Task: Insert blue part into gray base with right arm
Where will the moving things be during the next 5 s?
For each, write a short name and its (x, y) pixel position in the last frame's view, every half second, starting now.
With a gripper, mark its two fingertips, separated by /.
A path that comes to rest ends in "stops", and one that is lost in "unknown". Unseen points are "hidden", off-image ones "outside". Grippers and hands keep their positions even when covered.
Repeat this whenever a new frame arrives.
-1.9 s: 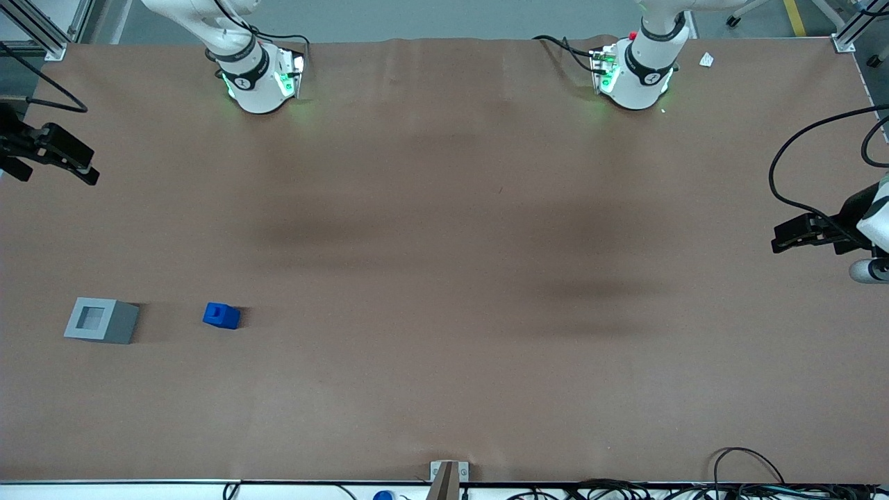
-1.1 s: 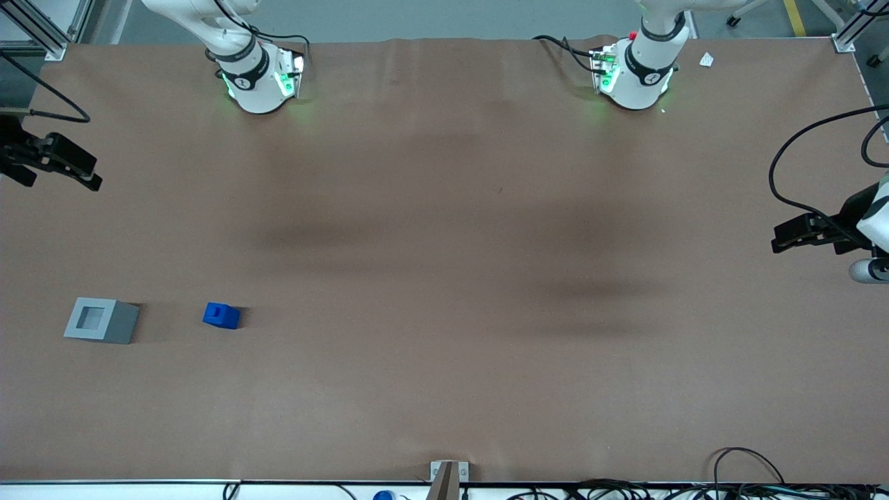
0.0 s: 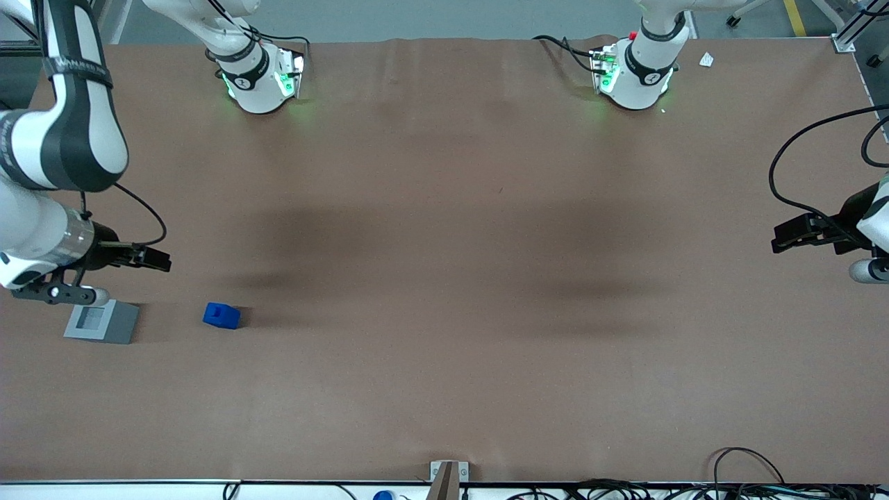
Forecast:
blue part: (221, 315) (221, 315) (221, 315) (221, 315) (221, 315) (221, 315) (221, 315) (221, 315) (219, 317) (200, 316) (146, 310)
gripper: (122, 262)/(167, 266) (153, 293)/(194, 297) (180, 306)/(218, 308) (192, 303)/(228, 308) (200, 307)/(235, 313) (204, 310)/(235, 315) (203, 312)/(231, 317) (203, 315)/(227, 319) (206, 317)/(224, 320) (187, 317)/(206, 321) (101, 315)/(122, 317)

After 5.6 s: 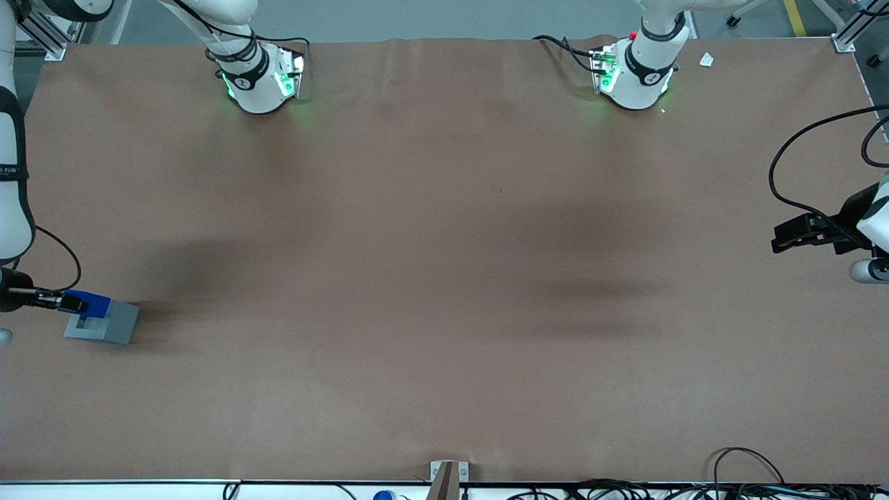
gripper: (66, 305)/(86, 308) (66, 313)/(87, 315) (60, 314)/(80, 316) (56, 315)/(77, 316) (56, 316)/(77, 318) (60, 318)/(80, 319) (62, 319)/(83, 321) (62, 321)/(83, 322) (61, 321)/(84, 323) (52, 323)/(89, 326) (37, 323)/(82, 323)

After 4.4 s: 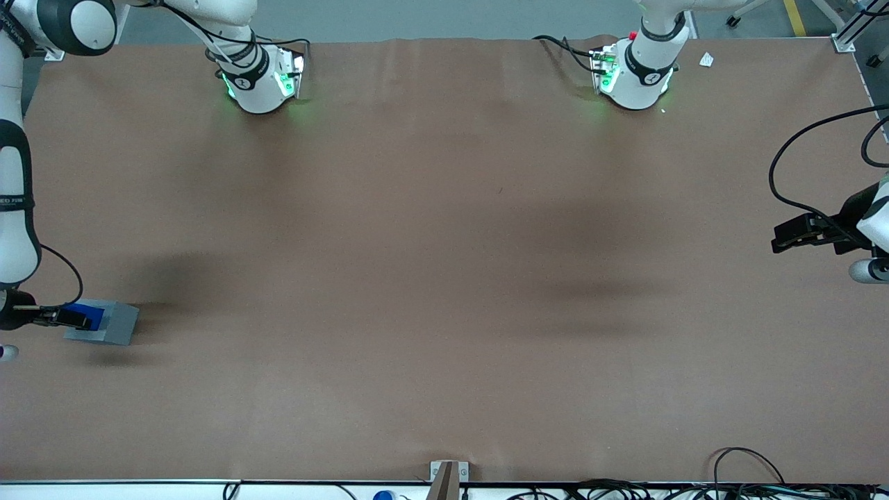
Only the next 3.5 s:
gripper: (53, 323)/(90, 325) (41, 327)/(83, 327) (5, 280)/(60, 279) outside/(55, 171) (26, 161)/(85, 166) (26, 150)/(85, 155) (35, 145)/(93, 150) (39, 144)/(95, 147)

